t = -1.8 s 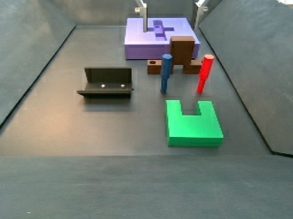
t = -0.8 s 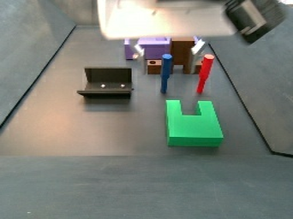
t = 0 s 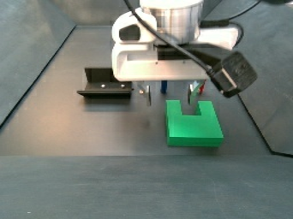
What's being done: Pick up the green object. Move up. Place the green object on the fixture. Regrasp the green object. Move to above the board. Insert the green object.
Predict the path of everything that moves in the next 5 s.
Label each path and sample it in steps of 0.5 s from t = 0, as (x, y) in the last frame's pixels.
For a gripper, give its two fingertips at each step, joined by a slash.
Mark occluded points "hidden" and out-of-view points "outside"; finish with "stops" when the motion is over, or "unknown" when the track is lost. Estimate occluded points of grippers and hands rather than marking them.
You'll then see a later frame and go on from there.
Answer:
green U-shaped block: (193, 124) (193, 124) (193, 124) (190, 124) (194, 123) (198, 124) (203, 114) (197, 107) (173, 105) (151, 94) (132, 73)
gripper: (149, 102)/(186, 102) (149, 108)/(186, 108) (150, 111)/(186, 111) (160, 111)/(176, 111) (163, 110)/(179, 110) (165, 111)/(181, 111) (167, 103)/(183, 103) (165, 93)/(183, 93) (144, 88)/(162, 90) (124, 76)/(142, 78) (106, 57)/(125, 61)

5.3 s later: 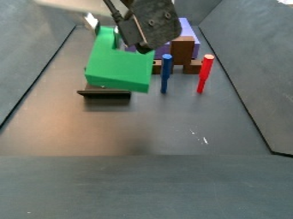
green U-shaped block: (121, 61) (115, 42) (111, 36) (110, 44) (108, 52) (104, 60) (100, 68) (99, 72) (103, 72) stops
gripper: (97, 41)/(116, 44) (89, 20)/(109, 23) (81, 12)/(102, 15) (82, 21)/(101, 23) (82, 35)/(99, 36) (82, 43)/(98, 44) (79, 53)/(93, 54) (79, 59)/(94, 59) (71, 56)/(104, 57) (57, 34)/(94, 34) (44, 34)/(82, 34)

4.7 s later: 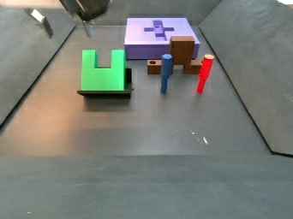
gripper: (49, 34)/(87, 35) (43, 33)/(81, 34) (42, 29)/(80, 31) (45, 27)/(82, 29) (61, 51)/(96, 49) (67, 61)/(100, 57) (71, 68)/(103, 64) (74, 72)/(106, 68) (74, 72)/(105, 68) (81, 70)/(95, 68) (83, 69)/(97, 67)

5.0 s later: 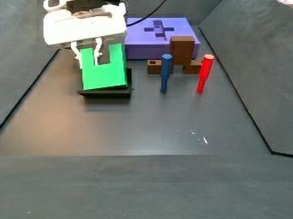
green U-shaped block: (104, 69) (105, 67) (100, 38) (97, 15) hidden hidden hidden hidden hidden (150, 1) (153, 5)
gripper: (83, 69)/(97, 67) (84, 67)/(98, 65) (85, 69)/(99, 67) (67, 2)/outside outside outside outside outside outside outside outside/(148, 0)

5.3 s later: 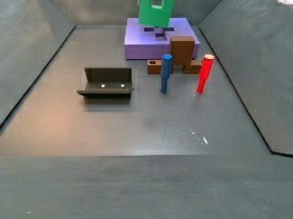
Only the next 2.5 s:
green U-shaped block: (156, 8) (160, 12) (159, 11) (158, 15) (162, 15) (161, 21)
gripper: (138, 3)/(149, 4) (143, 7)/(154, 8) (141, 7)/(152, 8) (140, 10)/(151, 11) (144, 11)/(155, 12) (144, 16)/(154, 17)

